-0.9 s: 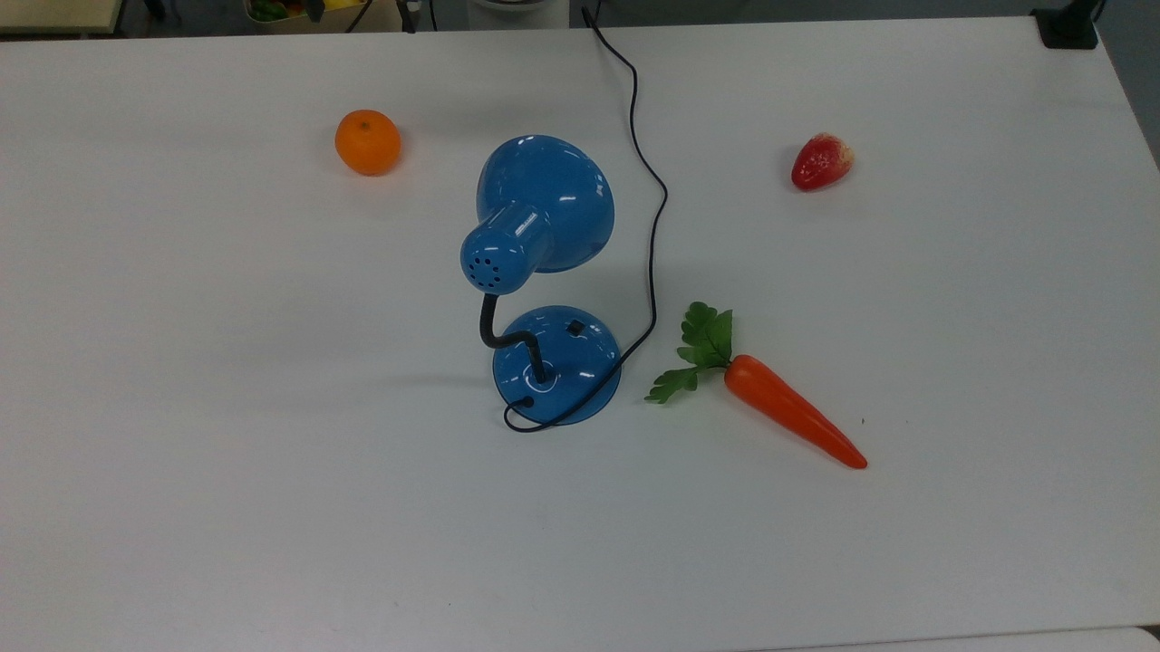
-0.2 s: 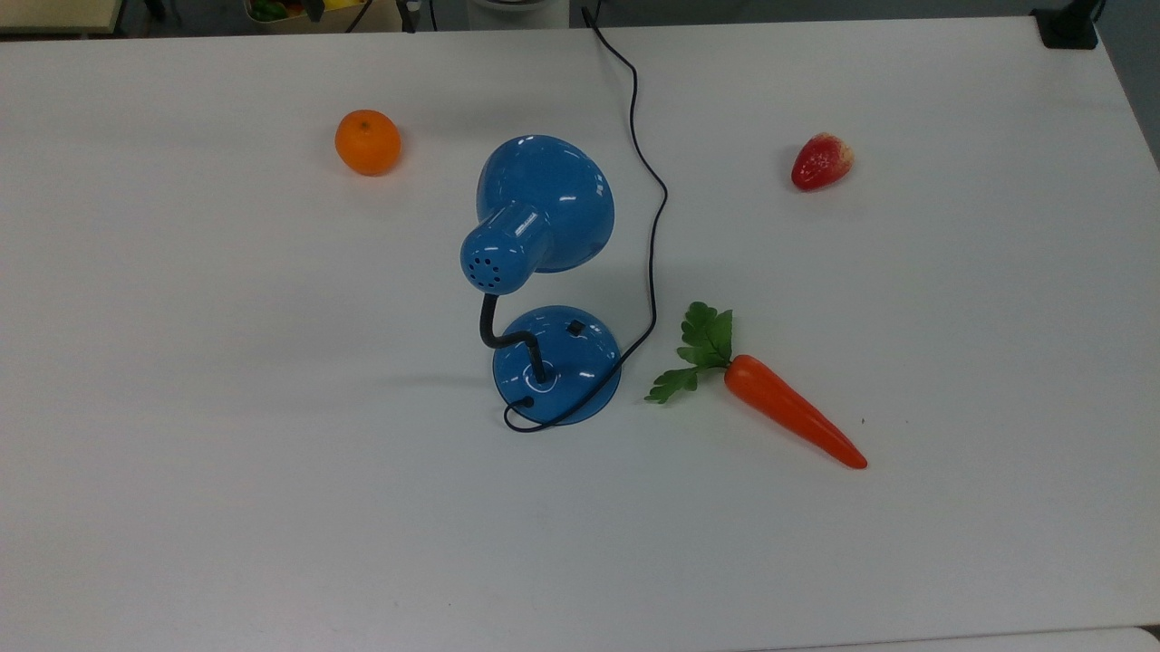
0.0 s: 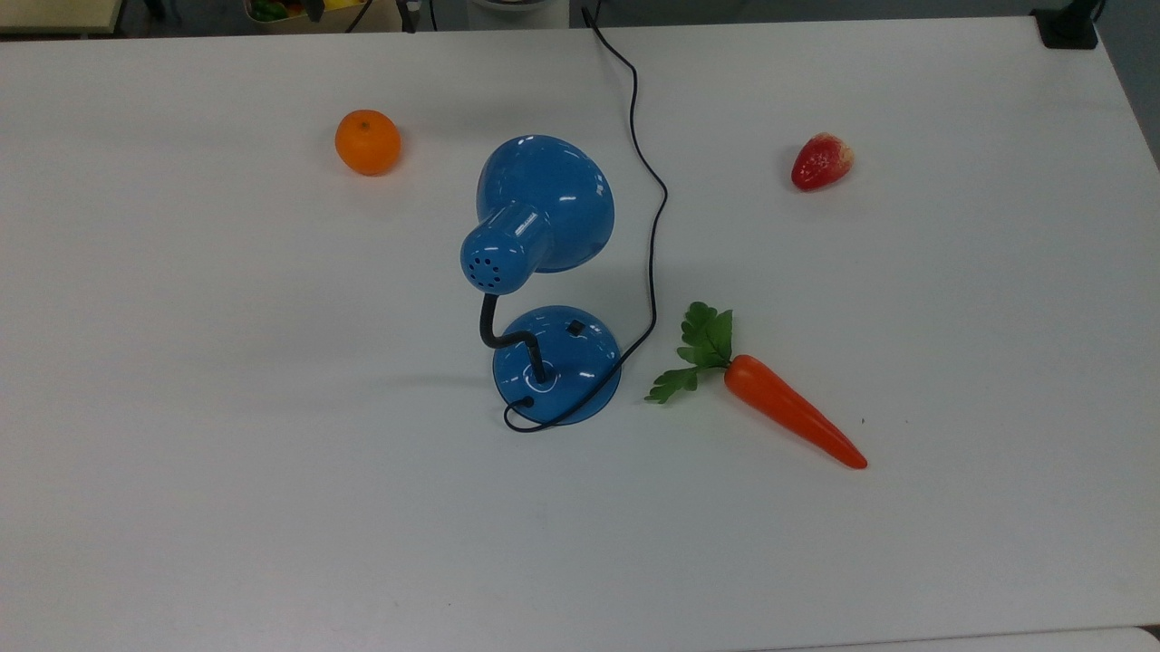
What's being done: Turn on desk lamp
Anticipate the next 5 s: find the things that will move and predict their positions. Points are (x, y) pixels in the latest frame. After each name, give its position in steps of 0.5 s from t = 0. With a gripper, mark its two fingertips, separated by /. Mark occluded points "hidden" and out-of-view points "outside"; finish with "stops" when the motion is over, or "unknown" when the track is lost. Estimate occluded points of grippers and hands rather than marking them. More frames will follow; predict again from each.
gripper: (322, 20)/(408, 30) (325, 22)/(407, 31) (362, 30)/(381, 33) (366, 31)/(376, 32) (384, 39)/(385, 39) (388, 85)/(389, 85) (429, 139)/(430, 139) (456, 178)/(456, 178) (478, 244)/(479, 244) (504, 279)/(504, 279) (528, 283)/(529, 283)

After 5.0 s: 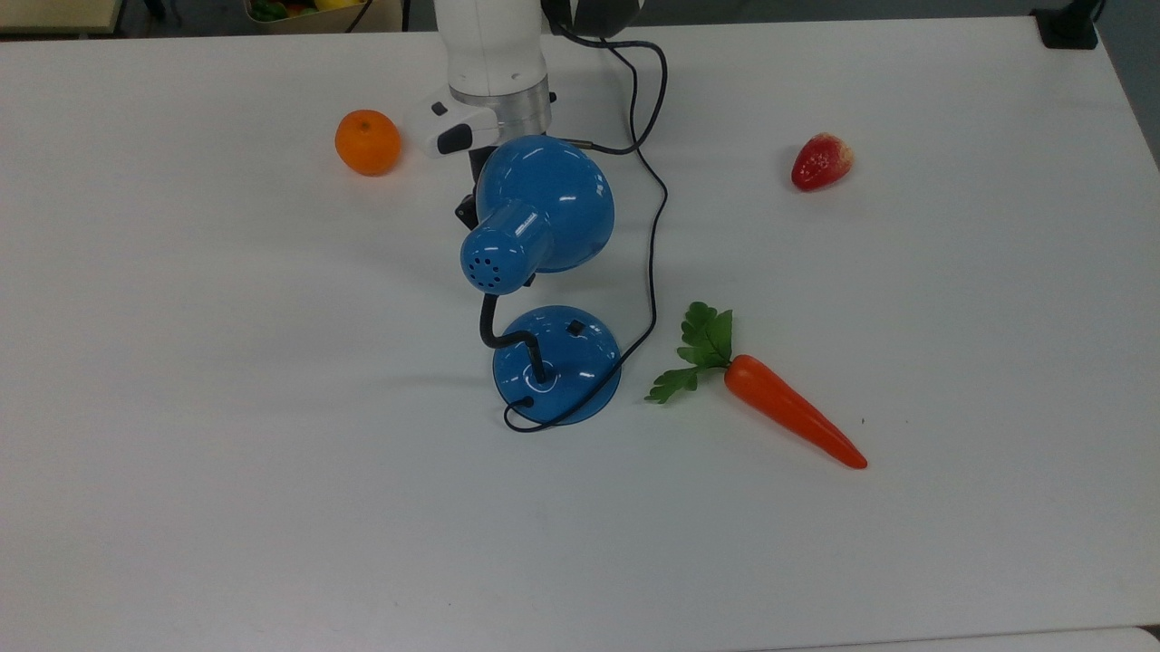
gripper: (527, 283)/(528, 283) (553, 290)/(554, 290) (559, 312)/(559, 312) (561, 323)/(561, 323) (578, 324)/(579, 324) (580, 333)/(581, 333) (580, 340)/(581, 340) (578, 343)/(579, 343) (575, 320)/(575, 320) (550, 233)/(553, 234) (501, 134)/(512, 135)

